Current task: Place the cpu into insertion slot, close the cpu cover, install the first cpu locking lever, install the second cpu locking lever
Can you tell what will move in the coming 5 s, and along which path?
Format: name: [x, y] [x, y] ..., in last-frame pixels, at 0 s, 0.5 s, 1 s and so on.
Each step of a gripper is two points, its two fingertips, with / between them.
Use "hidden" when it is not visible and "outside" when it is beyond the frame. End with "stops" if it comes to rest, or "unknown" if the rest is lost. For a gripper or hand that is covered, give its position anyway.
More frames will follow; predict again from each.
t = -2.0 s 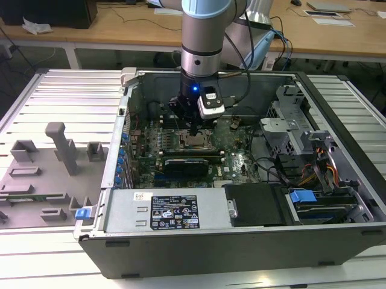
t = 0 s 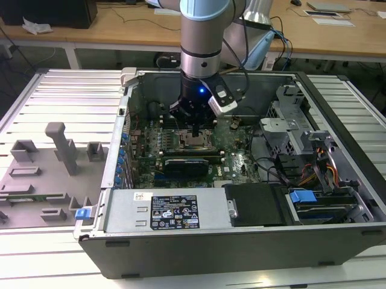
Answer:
gripper: [195, 135]/[195, 135] [192, 137]/[192, 137] [187, 139]/[186, 139] [186, 140]/[185, 140] [185, 141]/[185, 141] [186, 141]/[186, 141] [186, 140]/[186, 140] [185, 139]/[184, 139] [185, 138]/[184, 138] [188, 138]/[188, 138] [192, 138]/[192, 138]

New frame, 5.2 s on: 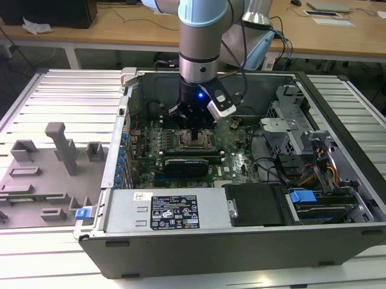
gripper: [194, 138]/[194, 138] [195, 137]/[194, 137] [195, 133]/[195, 133] [195, 131]/[195, 131] [195, 131]/[195, 131] [195, 131]/[195, 131] [195, 131]/[195, 131] [192, 131]/[192, 131] [189, 131]/[189, 131] [186, 131]/[186, 131] [183, 131]/[183, 131]

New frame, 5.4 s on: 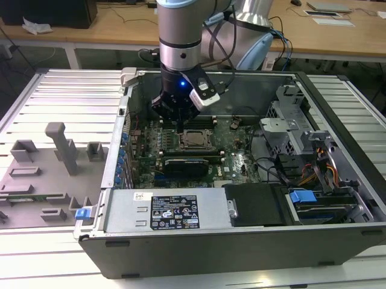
metal CPU locking lever: [177, 122] [177, 122] [177, 122] [177, 122] [177, 122] [177, 122] [177, 122] [177, 122] [177, 122] [180, 123] [185, 124]
gripper: [180, 131]/[180, 131] [180, 130]/[180, 130] [180, 130]/[179, 130] [178, 130]/[178, 130] [175, 130]/[174, 130] [171, 129]/[171, 129] [170, 125]/[170, 125] [169, 119]/[169, 119] [169, 118]/[169, 118] [171, 118]/[171, 118] [174, 118]/[174, 118]

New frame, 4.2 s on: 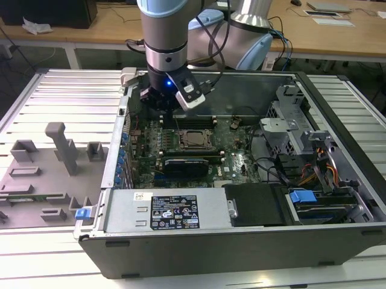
metal CPU locking lever: [177, 122] [182, 123] [187, 124] [192, 125] stops
gripper: [170, 118]/[169, 118] [172, 118]/[172, 118] [176, 118]/[175, 118] [180, 118]/[180, 118] [185, 118]/[184, 118] [190, 118]/[190, 118] [191, 118]/[191, 118] [192, 119]/[192, 119] [194, 121]/[194, 121] [197, 122]/[196, 122] [199, 123]/[198, 123]

